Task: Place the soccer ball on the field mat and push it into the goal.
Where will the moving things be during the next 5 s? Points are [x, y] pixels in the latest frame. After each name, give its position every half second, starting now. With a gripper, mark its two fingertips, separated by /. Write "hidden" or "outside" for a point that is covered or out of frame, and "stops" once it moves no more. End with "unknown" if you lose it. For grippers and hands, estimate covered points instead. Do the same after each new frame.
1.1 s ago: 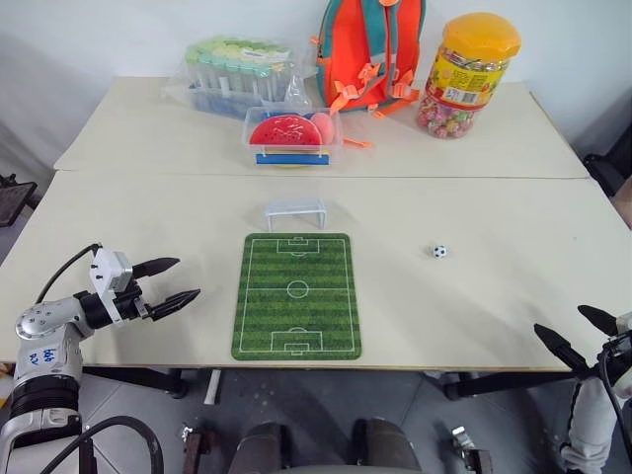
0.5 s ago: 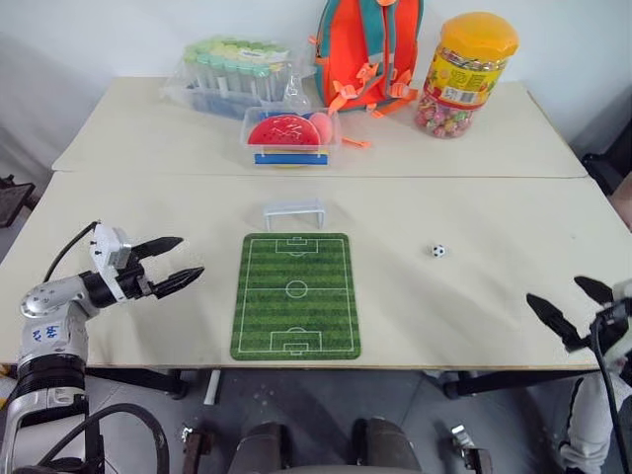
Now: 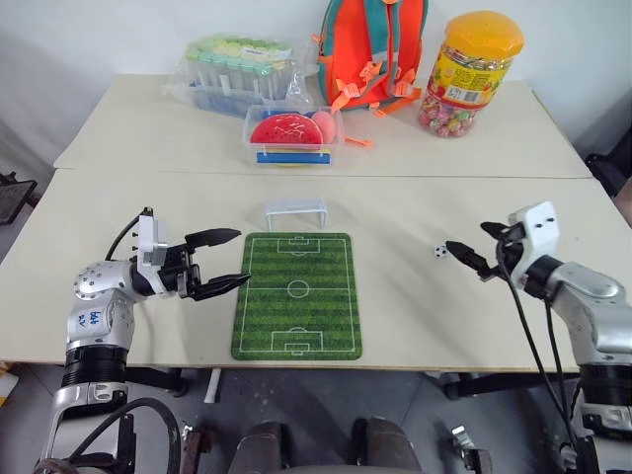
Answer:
small black-and-white soccer ball: [439, 252] [439, 252] [433, 252] [294, 291] [286, 333] [289, 334] [289, 336] [292, 328] [295, 331] [293, 293] [294, 248]
left gripper: [241, 232]/[251, 276] [243, 242]/[254, 285] [237, 247]/[248, 290] [210, 264]/[219, 307] [203, 275]/[211, 320] [206, 279]/[213, 325] [211, 273]/[219, 319] [213, 271]/[220, 317] [211, 272]/[218, 316] [206, 266]/[212, 312] [204, 260]/[210, 307]
right gripper: [480, 225]/[445, 243] [443, 236]/[416, 256] [429, 246]/[420, 256] [287, 283]/[285, 299] [278, 326]/[280, 342] [281, 326]/[282, 345] [279, 325]/[281, 347] [275, 317]/[278, 341] [286, 312]/[287, 317] [299, 289]/[300, 293] [313, 228]/[314, 233]

